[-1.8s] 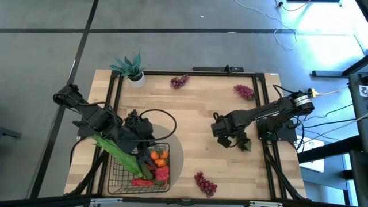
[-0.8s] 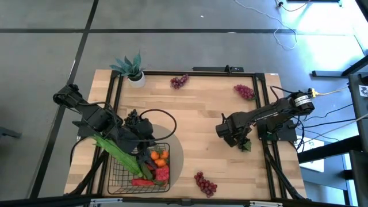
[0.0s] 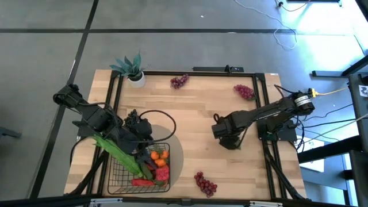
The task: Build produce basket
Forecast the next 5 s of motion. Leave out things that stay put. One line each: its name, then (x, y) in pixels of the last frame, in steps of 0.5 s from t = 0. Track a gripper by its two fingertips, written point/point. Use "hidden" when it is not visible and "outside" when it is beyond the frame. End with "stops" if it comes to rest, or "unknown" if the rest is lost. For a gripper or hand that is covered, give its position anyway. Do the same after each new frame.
black grape bunch: (232, 140) (205, 145) (178, 151) (151, 156) (151, 158) (150, 160) (150, 160) (151, 160) (149, 160) (149, 160) (147, 161)
robot's left gripper: (153, 140)/(154, 144) (147, 155)/(147, 158) (143, 160)/(143, 164) (139, 164)/(139, 168) (138, 164)/(138, 168) stops
robot's right gripper: (233, 134)/(233, 134) (205, 133)/(205, 133) (173, 140)/(173, 140) (155, 148)/(155, 148) (150, 157)/(150, 157) (151, 157)/(151, 156) stops

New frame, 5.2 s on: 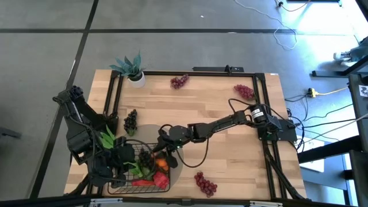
black grape bunch: (131, 122) (131, 122) (131, 122) (131, 122) (131, 122) (131, 122) (131, 122) (132, 122) (135, 120) (138, 118) (143, 116)
robot's left gripper: (136, 163)/(136, 167) (134, 154)/(135, 157) (138, 129)/(141, 131) (134, 121)/(137, 122) (136, 120)/(139, 121) (132, 115)/(135, 115) (131, 114)/(134, 114) (130, 115)/(133, 115) (132, 115)/(133, 115) (140, 113)/(140, 113) (147, 108)/(147, 108)
robot's right gripper: (152, 158)/(151, 154) (158, 157)/(156, 152) (173, 138)/(172, 132) (204, 122)/(204, 117) (225, 107)/(227, 103) (225, 102)/(227, 98) (222, 101)/(224, 97) stops

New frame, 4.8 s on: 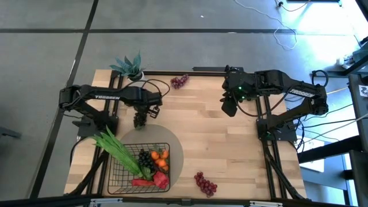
black grape bunch: (140, 117) (148, 114) (142, 131) (136, 147) (130, 164) hidden hidden (130, 178) stops
robot's left gripper: (145, 109)/(145, 109) (148, 111)/(148, 111) (154, 122)/(154, 122) (140, 152)/(140, 152) (127, 170)/(127, 170) (122, 178)/(122, 178) (122, 176)/(123, 177) (120, 175)/(122, 177) (133, 159)/(135, 161) (135, 153)/(137, 156) (137, 155)/(138, 158)
robot's right gripper: (220, 101)/(222, 96) (220, 101)/(222, 96) (221, 101)/(222, 96) (220, 101)/(222, 96) (219, 100)/(221, 96) (218, 99)/(220, 95) (218, 99)/(220, 95) (218, 103)/(220, 98) (221, 139)/(219, 134) (215, 171)/(213, 166) (209, 183)/(207, 178)

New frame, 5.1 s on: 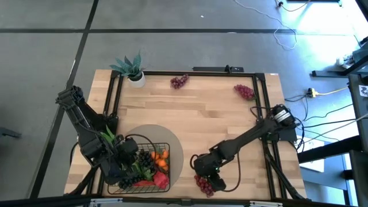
red grape bunch: (205, 184) (205, 184) (205, 184) (200, 180) (193, 170) (177, 154) (158, 154) (153, 161) (151, 162) (152, 158) (152, 158)
robot's right gripper: (208, 184)/(206, 179) (205, 184)/(203, 180) (204, 183)/(202, 180) (203, 176)/(203, 175) (195, 168)/(195, 168) (175, 144)/(175, 144) (155, 151)/(155, 151) (148, 160)/(148, 160) (154, 155)/(154, 155) (154, 150)/(154, 149) (155, 151)/(153, 146)

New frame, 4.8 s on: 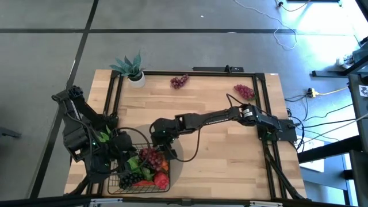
red grape bunch with leaf: (245, 92) hidden hidden (245, 92) (245, 92) (245, 92) (245, 92) (245, 92) (245, 92) (244, 92) (234, 95)
robot's left gripper: (137, 151)/(138, 154) (137, 151)/(138, 154) (139, 136)/(141, 139) (144, 113)/(146, 115) (142, 93)/(145, 94) (148, 82)/(150, 83) (151, 80)/(153, 82) stops
robot's right gripper: (155, 152)/(153, 148) (160, 143)/(158, 138) (170, 121)/(169, 116) (193, 91)/(193, 87) (212, 69)/(214, 66) (221, 73)/(224, 71) (233, 85)/(236, 83) (237, 89)/(240, 86) (237, 89)/(239, 86) (239, 87)/(239, 87) (226, 92)/(226, 92)

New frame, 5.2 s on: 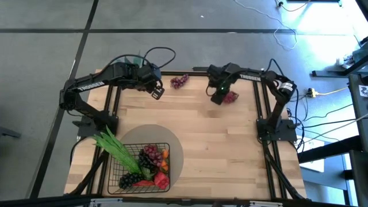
red grape bunch with leaf: (228, 97) (208, 101) (185, 108) (167, 129) (151, 149) (145, 166) (146, 169) (148, 174) (147, 177) (144, 180) (141, 182)
robot's left gripper: (152, 83)/(154, 84) (151, 100)/(152, 102) (141, 115)/(142, 118) (134, 121)/(135, 124) (133, 121)/(134, 124) (133, 121)/(134, 124) (133, 121)/(133, 124) (133, 121)/(133, 124) (133, 121)/(133, 124) (132, 121)/(133, 124) (135, 108)/(137, 111)
robot's right gripper: (221, 97)/(221, 97) (206, 105)/(206, 105) (185, 103)/(185, 103) (165, 119)/(165, 119) (148, 141)/(148, 141) (143, 160)/(143, 160) (143, 163)/(143, 163) (147, 170)/(147, 170) (149, 170)/(149, 169) (149, 164)/(145, 161) (159, 138)/(156, 135)

